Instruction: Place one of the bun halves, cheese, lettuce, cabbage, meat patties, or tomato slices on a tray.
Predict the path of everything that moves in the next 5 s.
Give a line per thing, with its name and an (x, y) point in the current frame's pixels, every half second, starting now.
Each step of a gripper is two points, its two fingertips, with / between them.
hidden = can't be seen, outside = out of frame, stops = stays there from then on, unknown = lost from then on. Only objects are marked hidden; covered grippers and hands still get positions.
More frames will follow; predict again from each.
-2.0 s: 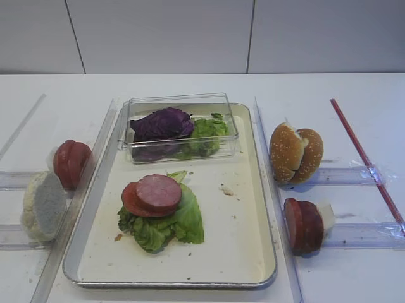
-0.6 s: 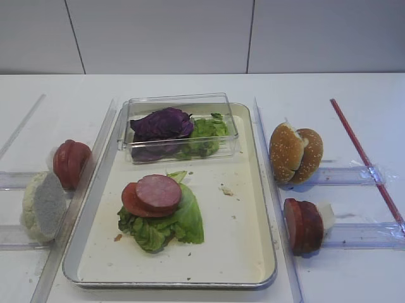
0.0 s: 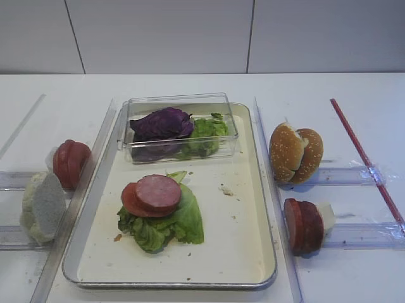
purple cabbage leaf: (162, 124) (162, 124) (162, 124) (162, 123) (163, 123) (165, 121) (168, 108) (162, 98) (149, 93) (146, 144) (148, 174)
robot's left gripper: outside outside/(32, 85) (115, 91)/(142, 95) (148, 111)/(171, 113) (155, 124)/(175, 126) (164, 124)/(167, 124) (168, 110)/(170, 110) (170, 94)/(172, 94) (147, 91)/(149, 91) (143, 146)/(145, 147) (147, 174)/(149, 174)

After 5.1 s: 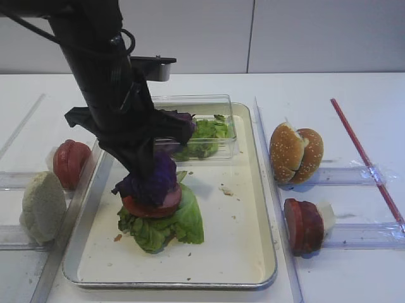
purple cabbage leaf: (149, 180) (153, 179) (156, 181) (159, 183) (164, 189) (170, 195) stops
robot's left gripper: (147, 177)/(150, 178) (151, 177)/(153, 177) (153, 177)/(155, 178) (148, 180)/(162, 183) (137, 173)/(162, 179) (141, 163)/(167, 168) (118, 134)/(145, 141) (19, 101)/(50, 103) outside outside outside

